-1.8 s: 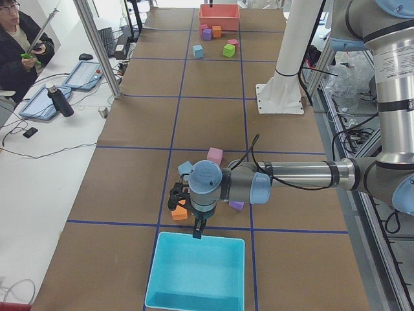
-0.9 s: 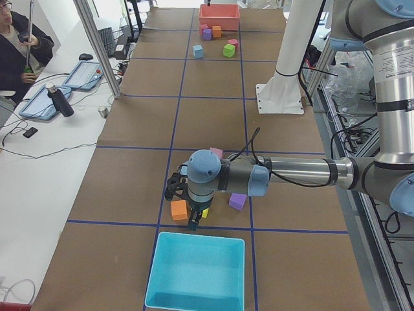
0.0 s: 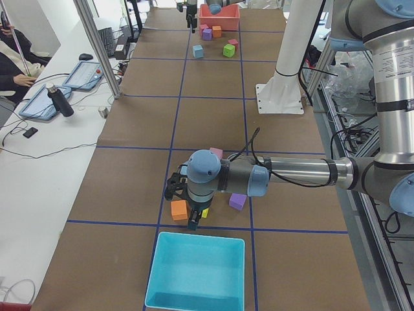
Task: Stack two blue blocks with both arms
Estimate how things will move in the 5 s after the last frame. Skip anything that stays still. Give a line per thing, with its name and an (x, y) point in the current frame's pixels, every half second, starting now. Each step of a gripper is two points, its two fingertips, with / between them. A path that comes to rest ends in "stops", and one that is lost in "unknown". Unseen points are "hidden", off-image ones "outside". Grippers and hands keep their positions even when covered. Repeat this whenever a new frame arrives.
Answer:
light blue block: (198, 51) (198, 51) (198, 52) (198, 52) (197, 56) (196, 70) (197, 82) (200, 87) (204, 93) stops
robot's left gripper: (194, 225)/(202, 202) (195, 226)/(203, 203) (195, 226)/(203, 203) (195, 226)/(203, 203) (196, 226)/(203, 204) (196, 227)/(204, 204) (196, 227)/(204, 204) (197, 228)/(204, 205) (197, 228)/(204, 205) (194, 226)/(202, 203) (172, 207)/(182, 186)
robot's right gripper: (194, 33)/(189, 28) (196, 46)/(192, 40) (199, 51)/(195, 45) (201, 56)/(198, 50) (200, 57)/(197, 54) (196, 70)/(195, 65) (201, 91)/(202, 86) (208, 99)/(208, 93) (207, 99)/(207, 92) (199, 89)/(199, 81) (184, 61)/(183, 54)

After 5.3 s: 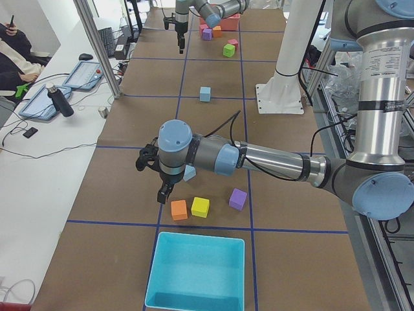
light blue block: (187, 170) (187, 170) (187, 170) (187, 170) (187, 170) (187, 170) (187, 167) (187, 165) (188, 143) (191, 104) (194, 96)
robot's left gripper: (161, 189)/(170, 168) (165, 158)/(166, 140) (179, 162)/(179, 146) (186, 173)/(184, 158) (190, 172)/(184, 157) (192, 175)/(187, 161) (191, 180)/(186, 166) (191, 176)/(188, 167) (185, 145)/(184, 136) (192, 109)/(192, 101) (198, 93)/(198, 86)
robot's right gripper: (181, 49)/(178, 42) (181, 27)/(179, 20) (190, 13)/(188, 7) (194, 13)/(193, 6) (195, 13)/(194, 6) stops

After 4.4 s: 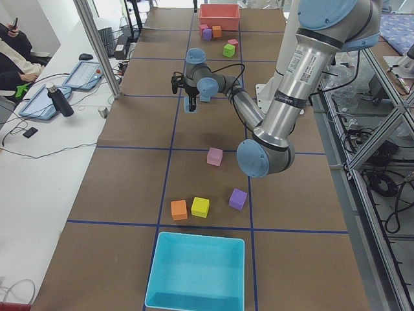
light blue block: (190, 104) (194, 97) (198, 90) (201, 85) (204, 85) stops
robot's left gripper: (191, 112)/(191, 104) (198, 94)/(198, 87) (199, 90)/(200, 84) (201, 92)/(203, 86) (205, 92)/(206, 86) (206, 92)/(207, 86) (207, 92)/(208, 87) (207, 92)/(209, 86) (207, 87)/(208, 77) (203, 87)/(205, 76) (183, 112)/(191, 100)

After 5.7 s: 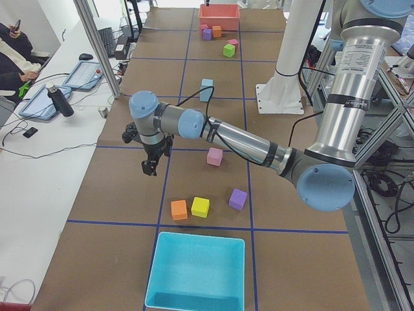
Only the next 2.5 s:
robot's left gripper: (155, 175)/(167, 158) (176, 233)/(185, 210) (193, 239)/(202, 215) stops

